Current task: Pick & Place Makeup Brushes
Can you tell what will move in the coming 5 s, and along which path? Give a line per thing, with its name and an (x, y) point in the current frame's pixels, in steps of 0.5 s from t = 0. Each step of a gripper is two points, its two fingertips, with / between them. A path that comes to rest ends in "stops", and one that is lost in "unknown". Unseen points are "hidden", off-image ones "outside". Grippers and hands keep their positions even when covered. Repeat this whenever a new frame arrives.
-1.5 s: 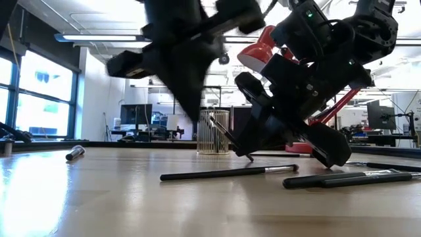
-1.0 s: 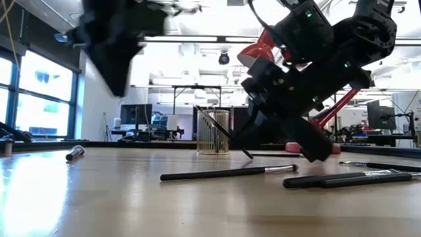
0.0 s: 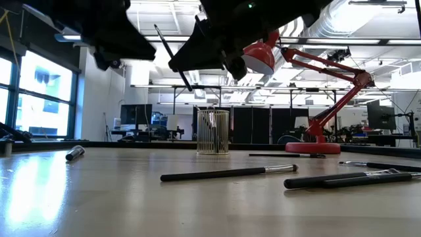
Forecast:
slim black makeup brush: (173, 58) (172, 45) (171, 32) (170, 31) (166, 44) (172, 57) (197, 66) (212, 87) (213, 111) (212, 129) (212, 129)
robot's left gripper: (156, 55)/(156, 50) (167, 40)/(170, 26) (174, 34)/(178, 18) (176, 25)/(176, 24) (172, 40)/(172, 38) (175, 52)/(176, 51) (205, 61)/(206, 61) (216, 86)/(217, 85) (219, 96)/(221, 94) (220, 88)/(224, 85) (239, 52)/(244, 48)
robot's right gripper: (172, 64)/(173, 64) (170, 47)/(171, 47) (167, 34)/(168, 35) (167, 34)/(168, 36) (179, 62)/(187, 68) (254, 81)/(257, 83) (295, 74)/(295, 74) (299, 74)/(299, 74) (302, 75)/(302, 75) (300, 71)/(300, 71) (298, 66)/(298, 67)

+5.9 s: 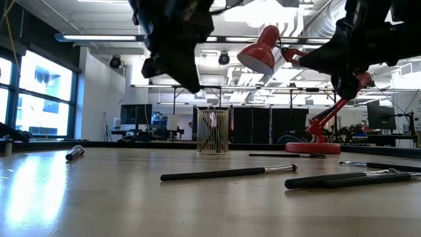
black makeup brush with small tip: (384, 167) (384, 167) (384, 167) (384, 167) (384, 167) (383, 162) (352, 141) (278, 70) (252, 18) (246, 4) (245, 3)
robot's left gripper: (196, 92)/(197, 92) (162, 112)/(162, 112) (131, 130)/(131, 130) (137, 110)/(137, 110) (145, 105)/(145, 105) (151, 102)/(151, 102) (177, 90)/(177, 88) (215, 58)/(220, 48) (235, 12)/outside (240, 9)/outside (251, 2)/outside
robot's right gripper: (299, 61)/(299, 61) (281, 62)/(281, 62) (317, 115)/(318, 115) (340, 144)/(346, 144) (344, 165)/(348, 164) (341, 167)/(342, 167) (294, 120)/(294, 120) (255, 23)/(255, 23) outside outside outside

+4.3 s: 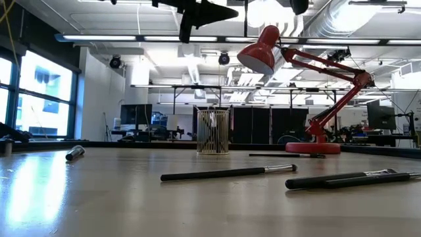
black makeup brush with small tip: (246, 4) (245, 3) (245, 6) (245, 11) (237, 22) (224, 40) (216, 63) (208, 76) (208, 97) (210, 130) (210, 130)
robot's left gripper: (240, 12)/outside (249, 0)/outside (253, 1)/outside (253, 2)/(253, 1) (246, 18)/(246, 18) (226, 46)/(226, 46) (218, 63)/(218, 63) (208, 73)/(208, 72) (212, 92)/(212, 90) (213, 87)/(213, 85) (227, 72)/(227, 72)
robot's right gripper: outside outside outside outside (273, 1)/(273, 1) (289, 47)/(289, 47) (284, 60)/(284, 60) (284, 65)/(284, 65) (282, 62)/(282, 62) stops

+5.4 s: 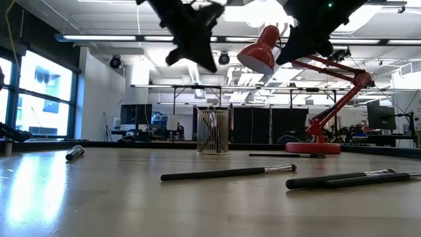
thick black makeup brush: (75, 153) (75, 153) (75, 153) (75, 153) (74, 153) (69, 153) (83, 145) (169, 108) (213, 65) (222, 90) (214, 125)
robot's left gripper: (216, 73)/(216, 73) (156, 106)/(156, 106) (112, 123)/(112, 123) (71, 130)/(79, 130) (67, 140)/(83, 140) (67, 158)/(83, 159) (79, 156)/(83, 157) (189, 94)/(191, 93) (218, 59)/(219, 58) (227, 82)/(228, 80) (224, 90)/(227, 86)
robot's right gripper: (277, 64)/(277, 64) (277, 64)/(278, 64) (277, 71)/(278, 71) (275, 77)/(275, 77) (274, 76)/(274, 76) (274, 77)/(274, 77) (275, 77)/(275, 77) (276, 79)/(276, 79) (275, 78)/(275, 78) (274, 75)/(274, 75) (275, 73)/(275, 73)

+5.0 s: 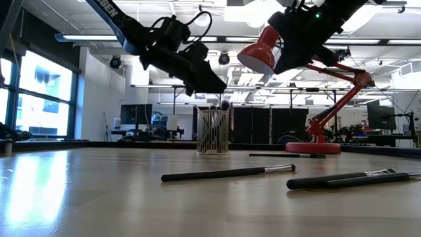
black makeup brush with dark bristles: (287, 155) (287, 155) (287, 155) (287, 155) (287, 155) (287, 155) (285, 156) (283, 146) (279, 125) (269, 109) (262, 99)
robot's left gripper: (224, 90)/(227, 86) (226, 82)/(228, 79) (234, 74)/(234, 74) (251, 58)/(251, 58) (256, 87)/(256, 87) (269, 97)/(269, 97) (274, 91)/(274, 91) (272, 93)/(275, 91) (253, 106)/(255, 107) (250, 106)/(253, 108) (266, 99)/(267, 100)
robot's right gripper: (275, 73)/(275, 73) (279, 76)/(279, 76) (321, 108)/(321, 108) (340, 138)/(340, 138) (333, 155)/(334, 156) (318, 149)/(320, 149) (316, 158)/(316, 158) (317, 147)/(317, 147) (305, 104)/(305, 104) (298, 88)/(298, 88) (297, 91)/(297, 91)

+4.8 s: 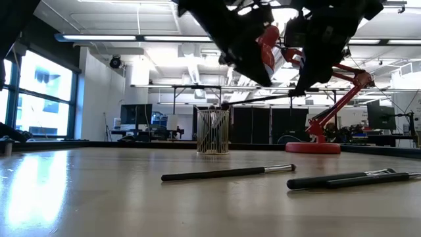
black makeup brush with dark bristles: (263, 99) (261, 99) (259, 99) (254, 94) (246, 86) (254, 57) (259, 40) (259, 41) (260, 44) (261, 50) (262, 53)
robot's left gripper: (267, 87)/(269, 87) (266, 104)/(267, 104) (261, 107)/(261, 107) (263, 113)/(263, 112) (263, 84)/(264, 83) (265, 44)/(265, 43) (270, 35)/(270, 34) (272, 35)/(273, 34) (272, 36)/(273, 34) (271, 38)/(273, 31) (257, 55)/(259, 49)
robot's right gripper: (297, 92)/(297, 92) (295, 90)/(295, 90) (289, 86)/(289, 86) (297, 76)/(297, 81) (310, 80)/(311, 85) (286, 48)/(286, 55) (265, 30)/(265, 37) (263, 24)/(263, 31) (262, 26)/(262, 27) (262, 27)/(262, 28) (262, 29)/(262, 30)

